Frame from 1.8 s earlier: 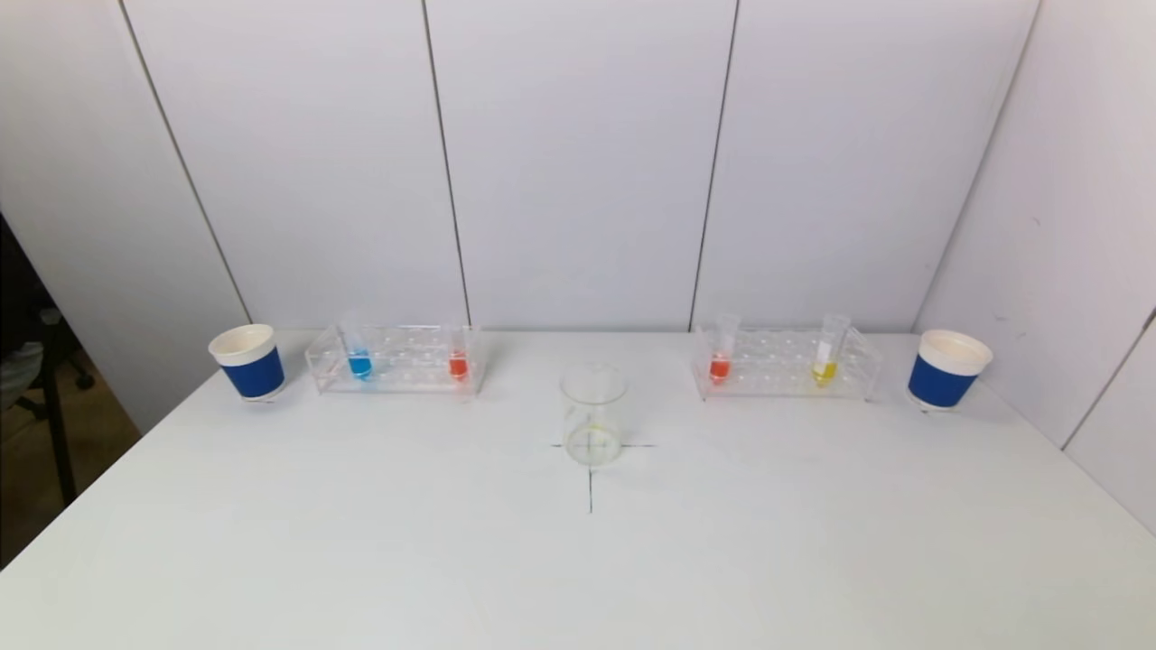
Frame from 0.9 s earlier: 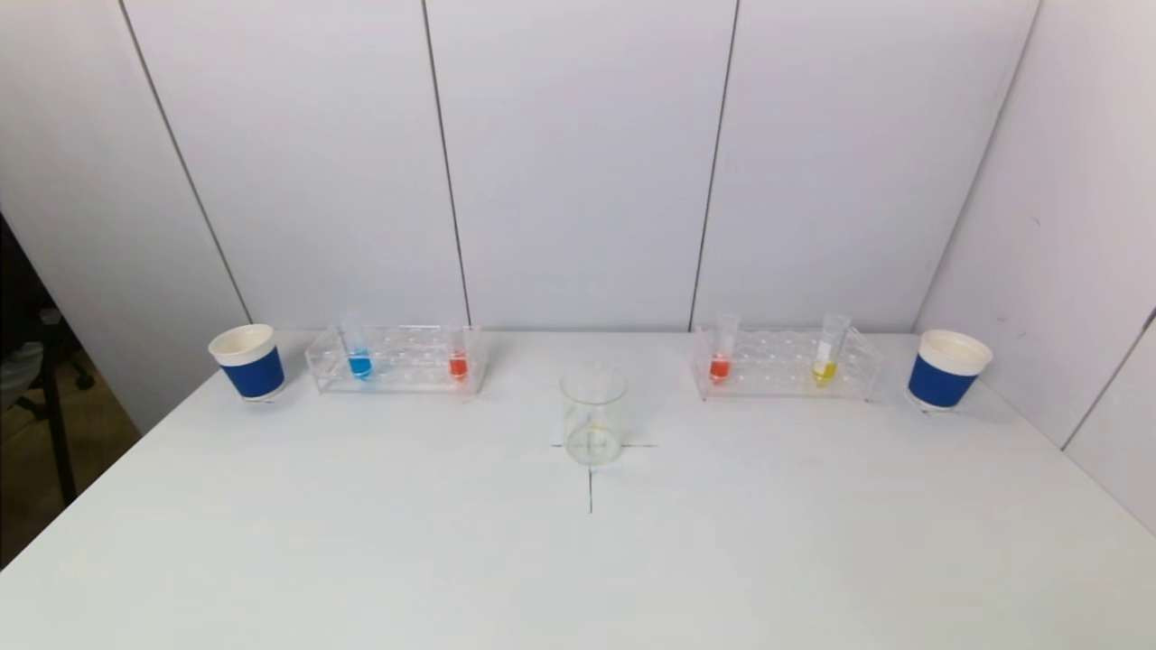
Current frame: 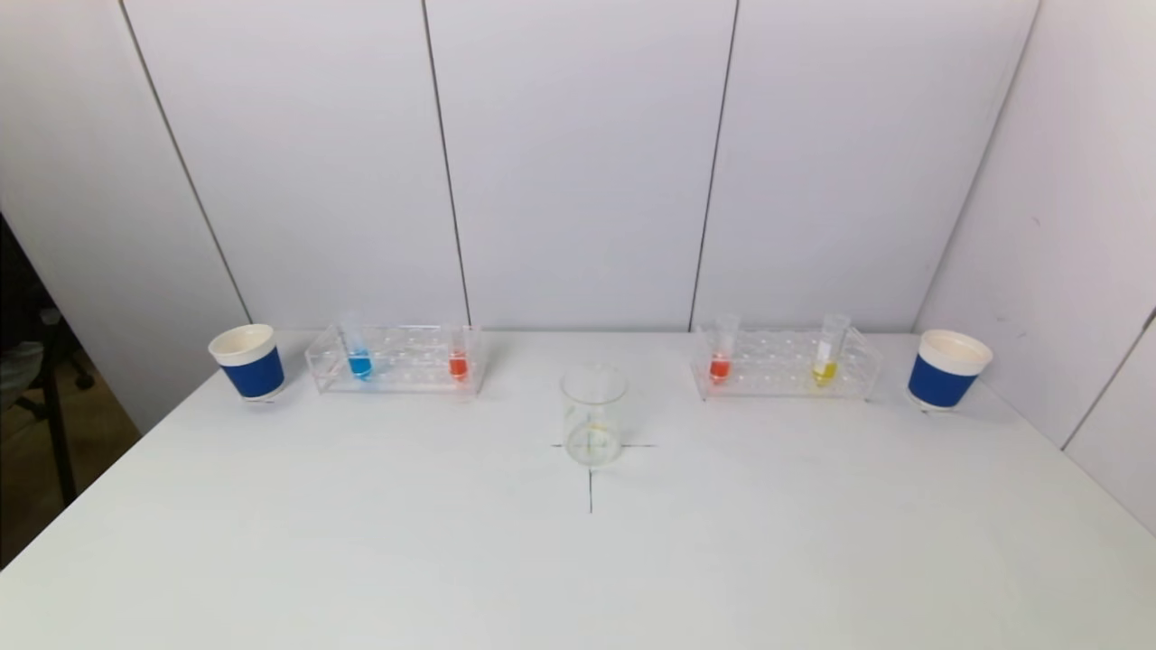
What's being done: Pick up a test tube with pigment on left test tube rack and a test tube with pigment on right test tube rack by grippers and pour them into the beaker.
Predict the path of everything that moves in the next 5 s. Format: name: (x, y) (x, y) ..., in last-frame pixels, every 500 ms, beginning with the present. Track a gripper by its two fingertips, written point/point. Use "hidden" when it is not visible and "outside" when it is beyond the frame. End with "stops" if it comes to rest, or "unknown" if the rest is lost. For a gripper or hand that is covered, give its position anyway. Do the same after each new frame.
robot's right gripper: outside outside (1040, 268)/outside (925, 285)/(1026, 287) (865, 302)/(952, 304) (839, 319)/(921, 323) (824, 331)/(902, 336) (817, 331)/(893, 336) (818, 322)/(892, 327) stops

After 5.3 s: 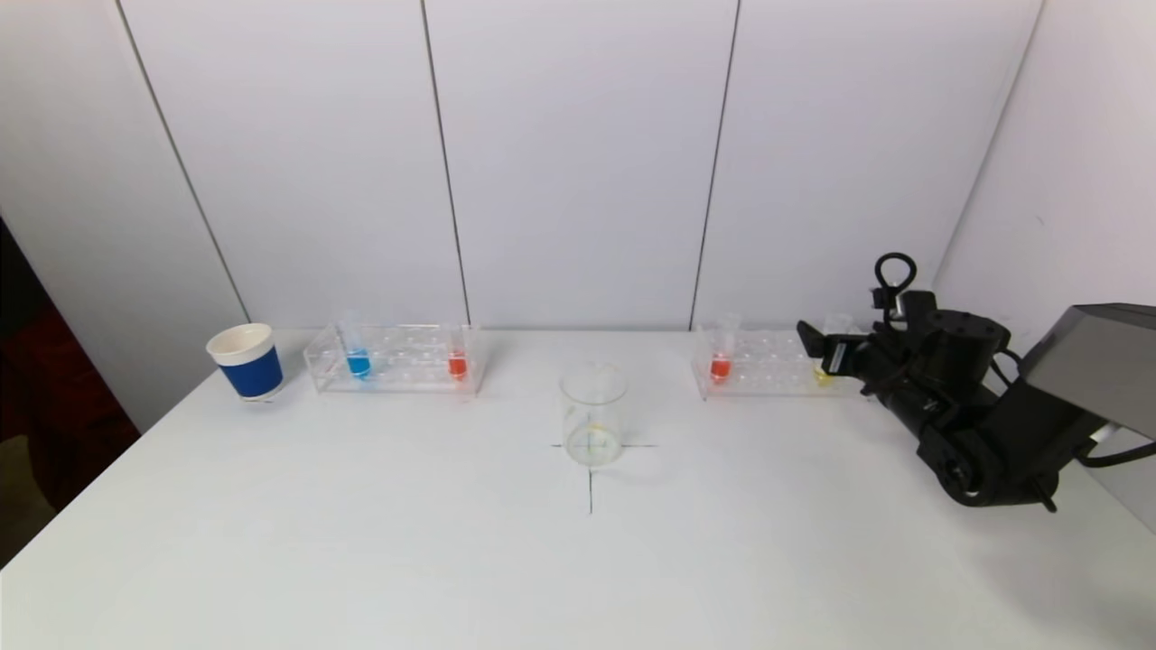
test tube with yellow pigment: (831, 350) (831, 350) (831, 350) (831, 350) (831, 350) (831, 350) (832, 350) (833, 350) (837, 342) (847, 323) (868, 286)
robot's right gripper: (811, 317)/(882, 323) (806, 321)/(876, 326) (806, 320)/(875, 325) (805, 319)/(875, 324) (805, 320)/(874, 325) (809, 320)/(869, 325) (830, 322)/(848, 323) (830, 322)/(847, 324) (837, 314)/(855, 315) (849, 293)/(867, 294) (866, 258)/(885, 259)

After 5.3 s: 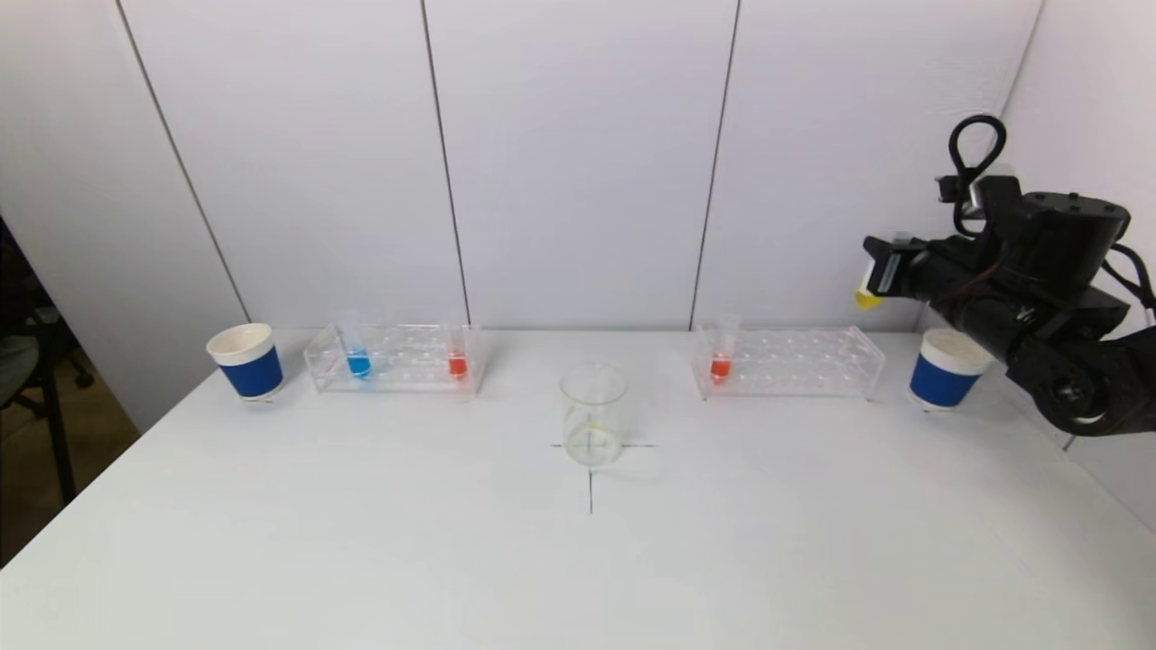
test tube with yellow pigment: (880, 267) (901, 210) (896, 172) (841, 180) (780, 194) (719, 208) (661, 256) (639, 290) (630, 302) (619, 306) (610, 316)
robot's right gripper: (881, 233)/(902, 234) (900, 170)/(923, 170) (888, 123)/(910, 122) (861, 107)/(882, 100) (787, 134)/(805, 122) (700, 182)/(714, 168) (640, 237)/(650, 221) (618, 280)/(625, 261) (611, 300)/(615, 280) (598, 306)/(599, 285) (594, 315)/(594, 294)

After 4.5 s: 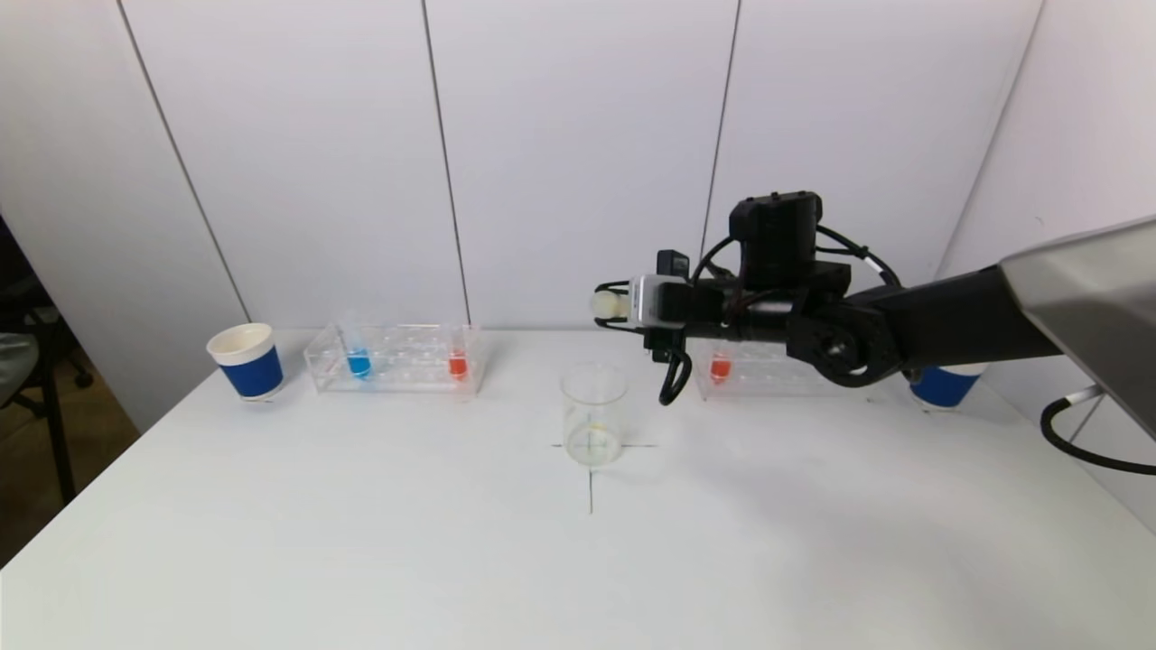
test tube with yellow pigment: (620, 305) (611, 315) (615, 325) (618, 332) (617, 331) (619, 327) (625, 320) (628, 315) (627, 312) (624, 303) (615, 303)
robot's right gripper: (599, 305)/(600, 284) (594, 314)/(594, 292) (595, 329)/(596, 309) (600, 337)/(600, 317) (600, 334)/(598, 315) (603, 331)/(601, 313) (610, 324)/(607, 306) (612, 321)/(609, 304) (611, 318)/(607, 301) (610, 308)/(605, 292) (600, 311)/(593, 295)

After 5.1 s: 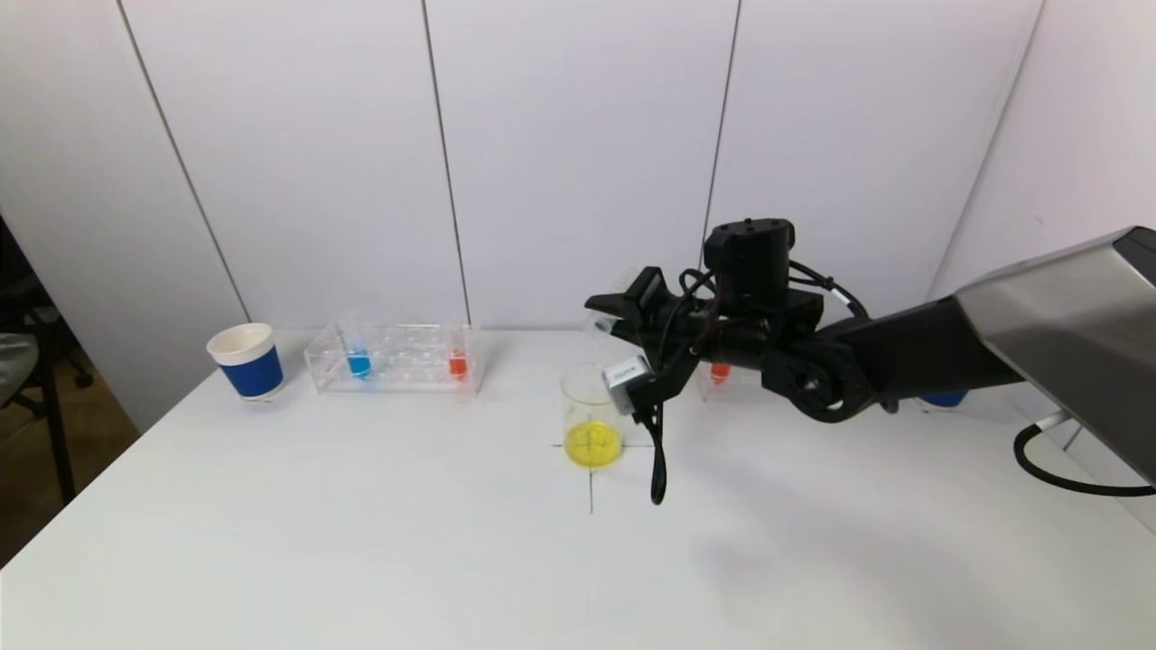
test tube with yellow pigment: (614, 303) (613, 299) (622, 283) (652, 238) (718, 199) (804, 195) (894, 206) (984, 218) (980, 249) (981, 284) (977, 312)
robot's right gripper: (599, 311)/(592, 296) (598, 309)/(591, 293) (601, 294)/(600, 274) (627, 230)/(636, 208) (703, 160)/(722, 147) (803, 152)/(824, 147) (934, 147)/(956, 146) (988, 178)/(1010, 179) (977, 219)/(998, 219) (980, 257)/(1000, 258) (976, 278)/(996, 279)

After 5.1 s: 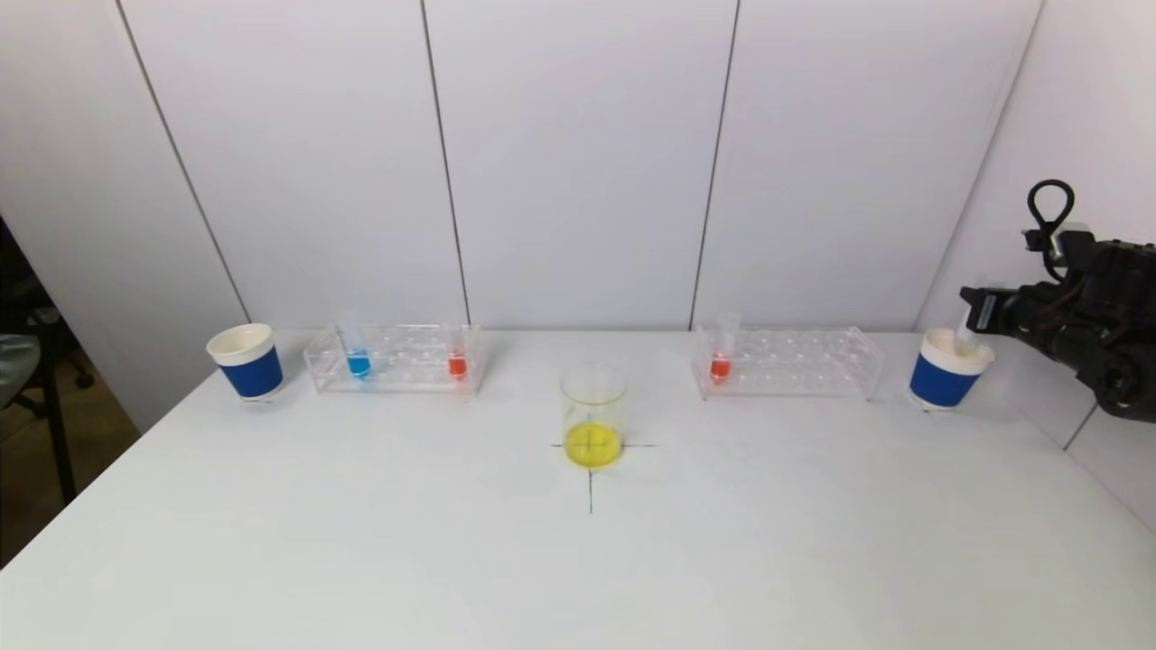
test tube with yellow pigment: (974, 318) (965, 335) (959, 343) (958, 344) (945, 356) stops
robot's right gripper: (973, 285)/(992, 287) (964, 304)/(983, 306) (958, 314)/(977, 316) (958, 314)/(977, 315) (945, 315)/(990, 318) (930, 314)/(1007, 321) (939, 307)/(1018, 313) (955, 295)/(1044, 301) (1002, 312)/(1106, 315) (1071, 384)/outside (1144, 517)/outside

